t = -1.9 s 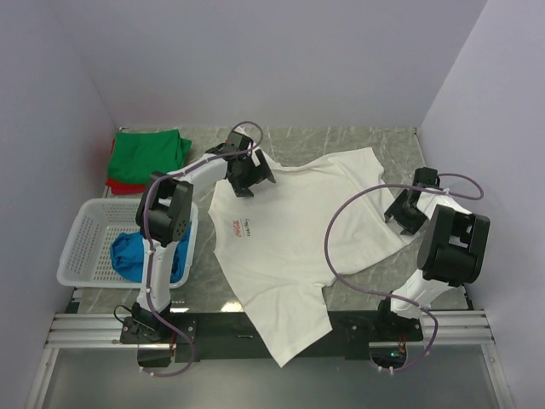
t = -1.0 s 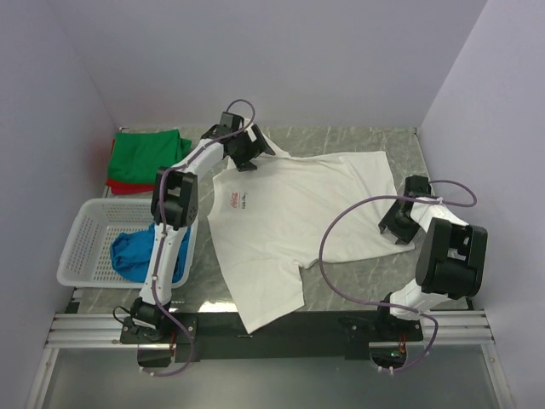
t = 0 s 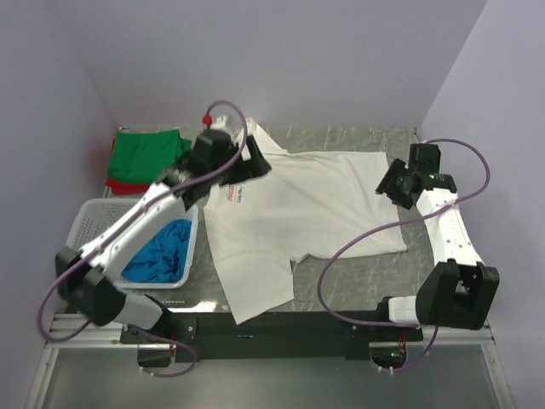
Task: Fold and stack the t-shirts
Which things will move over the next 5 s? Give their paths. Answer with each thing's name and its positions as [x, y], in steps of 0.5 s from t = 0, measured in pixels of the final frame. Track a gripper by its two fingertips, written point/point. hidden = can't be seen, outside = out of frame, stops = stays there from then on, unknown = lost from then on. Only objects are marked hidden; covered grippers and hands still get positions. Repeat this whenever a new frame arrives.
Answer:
robot's left gripper: [241, 174]/[267, 165] [227, 297]/[257, 291] [228, 314]/[257, 308] [230, 312]/[253, 308] [235, 313]/[242, 312] [239, 310]/[239, 310] [245, 275]/[245, 275] [243, 272]/[243, 272] [241, 271]/[241, 271] [236, 269]/[236, 269] [235, 281]/[235, 281]
robot's right gripper: [377, 191]/[392, 201] [365, 203]/[381, 211] [361, 206]/[378, 213] [362, 206]/[379, 213] [362, 214]/[378, 222] [377, 227]/[394, 237] [394, 231]/[408, 246] [393, 240]/[406, 255] [396, 245]/[403, 253] [401, 245]/[401, 245] [402, 248]/[402, 248]

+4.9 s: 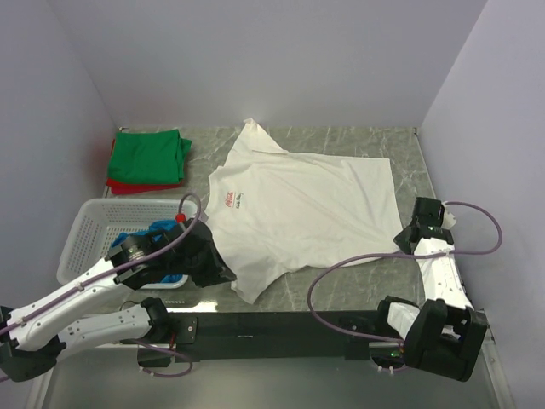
white t-shirt with red print: [292, 211] [294, 206] [296, 201] [297, 197] [295, 192] [295, 192] [295, 192] [295, 192] [295, 191] [295, 191] [295, 198]
robot's left gripper: [234, 276]/[234, 276] [244, 286]/[244, 286] [247, 229]/[247, 229] [244, 186]/[244, 186] [225, 170]/[225, 170] [220, 176]/[220, 176] [221, 175]/[221, 175] [222, 175]/[222, 175] [221, 176]/[221, 176] [214, 180]/[214, 180] [201, 221]/[201, 221]
robot's right gripper: [402, 247]/[402, 247] [406, 241]/[406, 241] [407, 218]/[407, 218] [391, 206]/[391, 206] [382, 203]/[389, 205] [387, 229]/[399, 235] [387, 230]/[397, 235] [389, 230]/[393, 232] [397, 225]/[398, 226] [400, 217]/[401, 217] [398, 230]/[399, 230]

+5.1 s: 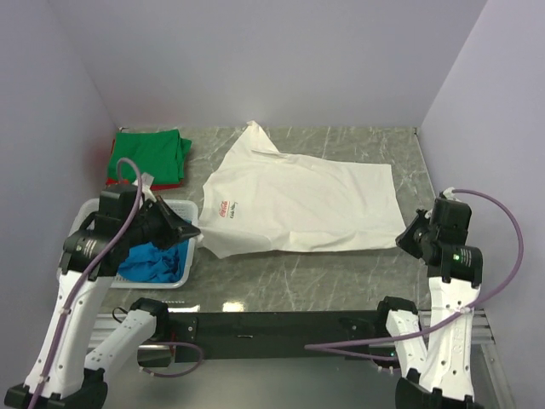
white t-shirt with red print: [295, 199] [293, 210] [293, 206] [293, 199] stops
robot's left gripper: [197, 231]/[197, 231] [194, 248]/[194, 248] [216, 202]/[216, 202] [232, 169]/[232, 169] [234, 160]/[234, 160] [237, 155]/[237, 155] [225, 155]/[243, 143] [226, 173]/[248, 160] [228, 186]/[249, 173] [227, 188]/[249, 176] [224, 193]/[247, 180]
robot's right gripper: [397, 237]/[398, 238] [396, 249]/[397, 250] [387, 236]/[388, 237] [385, 211]/[387, 212] [384, 212]/[385, 213] [384, 211]/[385, 212] [380, 202]/[392, 208] [385, 220]/[395, 226] [386, 227]/[393, 231] [388, 226]/[394, 229] [392, 227]/[392, 227]

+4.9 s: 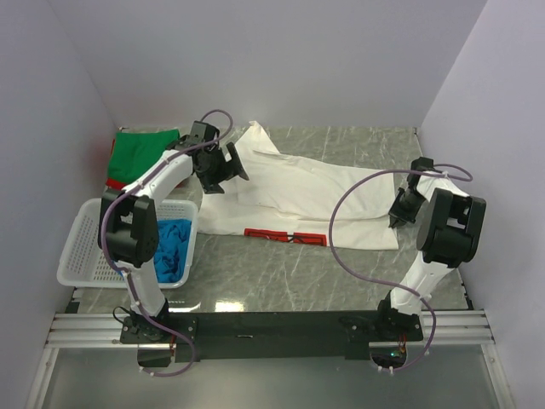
robot's left gripper: [225, 191]/[247, 178] [223, 199]/[245, 186] [226, 206]/[247, 192] [227, 207]/[247, 193] [226, 210]/[247, 196] [226, 210]/[247, 196] [238, 185]/[259, 172] [245, 197]/[262, 188] [250, 200]/[264, 194] [263, 188]/[263, 188] [281, 173]/[282, 173]
robot's right gripper: [391, 227]/[391, 227] [401, 223]/[401, 223] [399, 224]/[401, 225] [396, 228]/[399, 230] [404, 231]/[404, 231] [410, 233]/[410, 233] [406, 223]/[414, 230] [395, 217]/[404, 223] [392, 219]/[400, 225] stops

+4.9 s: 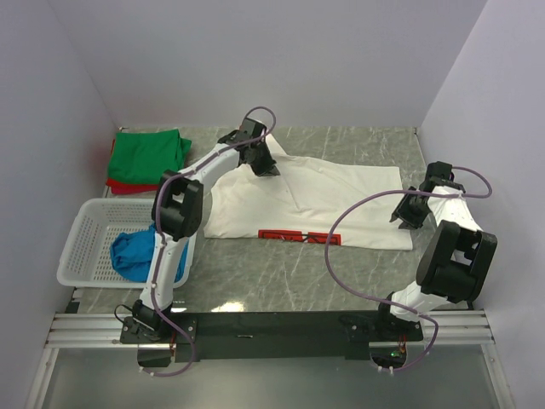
robot's left gripper: [279, 173]/[280, 173] [288, 167]/[301, 157] [277, 166]/[295, 155] [276, 172]/[294, 165] [274, 176]/[288, 172] [283, 178]/[293, 177] [286, 179]/[287, 178] [292, 177]/[292, 177] [277, 178]/[300, 175] [240, 187]/[264, 178] [236, 198]/[259, 188]
robot's right gripper: [390, 220]/[398, 226] [388, 221]/[396, 226] [385, 221]/[393, 227] [382, 222]/[390, 228] [382, 222]/[390, 228] [382, 223]/[390, 228] [381, 223]/[390, 229] [381, 224]/[390, 229] [383, 221]/[392, 227] [403, 207]/[412, 213] [400, 203]/[408, 208]

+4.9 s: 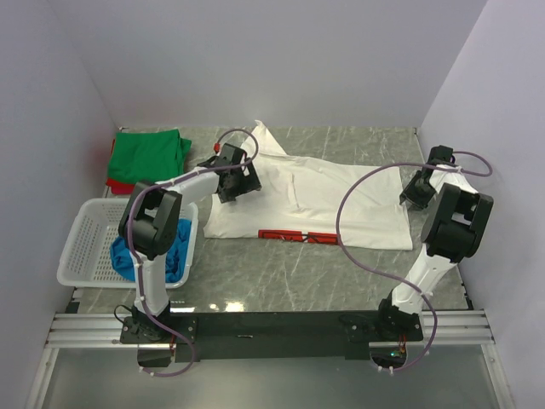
white t-shirt with red print: [303, 196] [303, 196] [304, 196] [304, 195] [301, 196] [300, 196] [296, 201] [292, 210] [289, 215] stops
robot's left gripper: [236, 198]/[259, 188] [237, 198]/[259, 187] [235, 199]/[256, 186] [233, 199]/[253, 186] [228, 194]/[251, 184] [241, 212]/[265, 204] [235, 226]/[259, 218] [230, 241]/[253, 232] [225, 249]/[249, 240] [231, 236]/[257, 229] [235, 238]/[261, 233]
robot's right gripper: [401, 203]/[409, 209] [400, 205]/[403, 207] [404, 208]/[404, 208] [410, 210]/[410, 210] [410, 198]/[418, 203] [351, 202]/[360, 205] [322, 235]/[330, 237] [320, 252]/[329, 254] [327, 261]/[337, 264] [348, 241]/[358, 245] [346, 247]/[356, 251]

